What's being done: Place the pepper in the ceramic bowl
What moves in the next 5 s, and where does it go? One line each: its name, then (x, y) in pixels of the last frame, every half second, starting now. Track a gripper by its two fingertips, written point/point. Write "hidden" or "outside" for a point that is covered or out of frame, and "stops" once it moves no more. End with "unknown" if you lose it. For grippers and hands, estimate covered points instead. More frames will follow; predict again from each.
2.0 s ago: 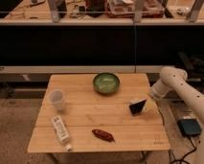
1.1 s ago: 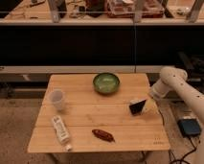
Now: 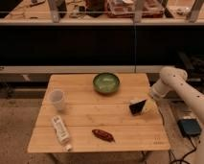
robot's right gripper: (143, 110)/(147, 96) (146, 108)/(148, 92) (148, 115)/(144, 96) (148, 117)/(143, 97) (141, 135)/(132, 112) (136, 149)/(124, 124) (117, 154)/(107, 129) (111, 156)/(101, 132) (108, 155)/(99, 131) (108, 151)/(100, 128) (108, 149)/(101, 127)

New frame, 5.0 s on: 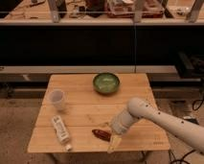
dark red pepper: (103, 136) (103, 136) (103, 136) (103, 136) (103, 136) (101, 137) (101, 136) (101, 125) (101, 106) (101, 90) (104, 85)
robot's right gripper: (108, 149)/(101, 127) (109, 144)/(103, 123) (108, 144)/(103, 124) (108, 147)/(103, 125) (106, 146)/(102, 129) (103, 139)/(102, 133) (103, 137)/(102, 133) (102, 125)/(102, 120) (101, 103)/(101, 99) (103, 91)/(103, 88) (104, 86)/(105, 83)

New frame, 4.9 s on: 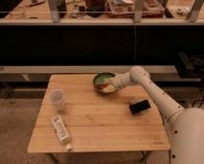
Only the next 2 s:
dark red pepper: (103, 86) (105, 81) stops
robot's right gripper: (104, 87)/(104, 84) (105, 83)/(106, 80) (105, 82)/(106, 79) (104, 86)/(108, 76) (103, 88)/(109, 74)

